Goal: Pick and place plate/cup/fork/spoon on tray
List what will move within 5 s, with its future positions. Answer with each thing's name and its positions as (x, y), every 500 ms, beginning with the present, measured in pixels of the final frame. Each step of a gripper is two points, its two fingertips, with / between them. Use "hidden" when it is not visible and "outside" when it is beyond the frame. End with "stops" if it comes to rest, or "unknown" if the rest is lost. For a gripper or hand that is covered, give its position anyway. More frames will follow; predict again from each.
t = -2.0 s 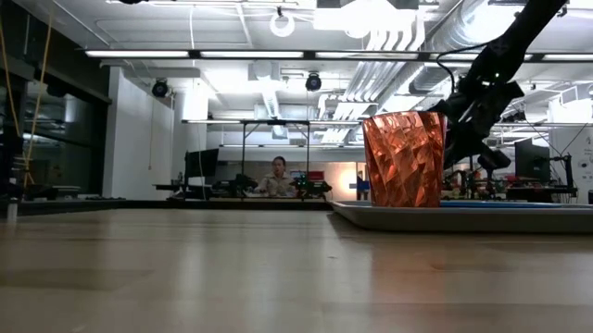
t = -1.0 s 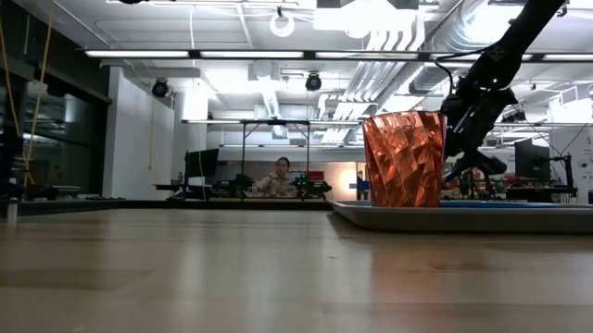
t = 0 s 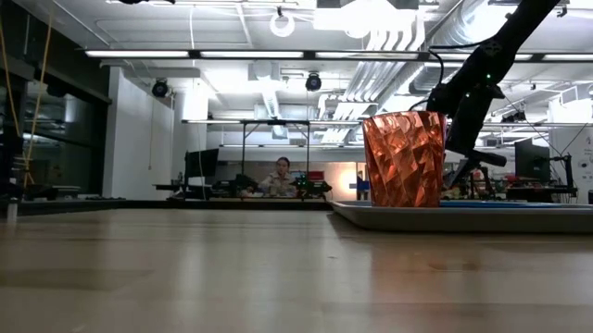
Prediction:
blue plastic utensil: (454, 202) (454, 202) (454, 202) hidden hidden hidden (372, 202) stops
robot's right gripper: (434, 184)/(448, 189) (442, 177)/(453, 179) (463, 205)/(464, 205) (463, 205)/(463, 205) (403, 182)/(403, 182) (357, 187)/(357, 187) (355, 200)/(355, 200) (347, 200)/(347, 200) (363, 185)/(363, 185) (396, 195)/(396, 195) (397, 208)/(397, 208)

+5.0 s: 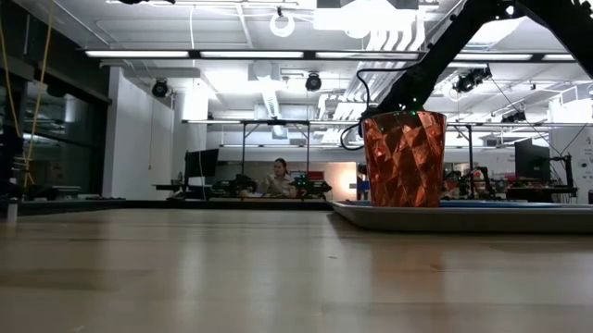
robot's right gripper: (397, 208)/(397, 208) (415, 210)/(415, 210) (425, 201)/(425, 201) (410, 150)/(410, 150) (372, 184)/(372, 184) (358, 194)/(358, 194) (364, 200)/(364, 200) (361, 198)/(361, 198) (349, 190)/(349, 190) (361, 204)/(361, 204) (358, 201)/(358, 202)

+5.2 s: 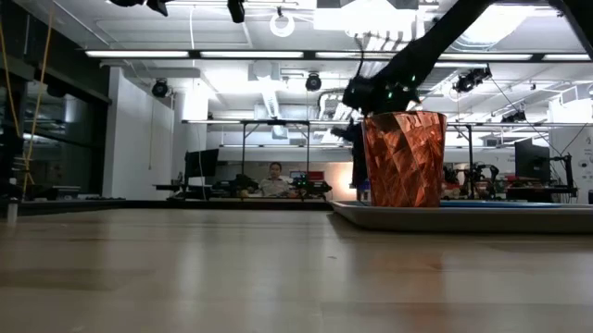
robot's left gripper: outside outside outside (196, 28)/(195, 27) (172, 63)/(172, 63) (167, 79)/(167, 79) stops
robot's right gripper: (354, 188)/(354, 188) (359, 111)/(359, 111) (361, 88)/(361, 88) (362, 85)/(362, 85) (367, 66)/(367, 66) (384, 44)/(384, 44) (407, 16)/(407, 16) (469, 13)/(469, 13) (470, 36)/(470, 36) (465, 62)/(465, 62) (471, 82)/(471, 82)

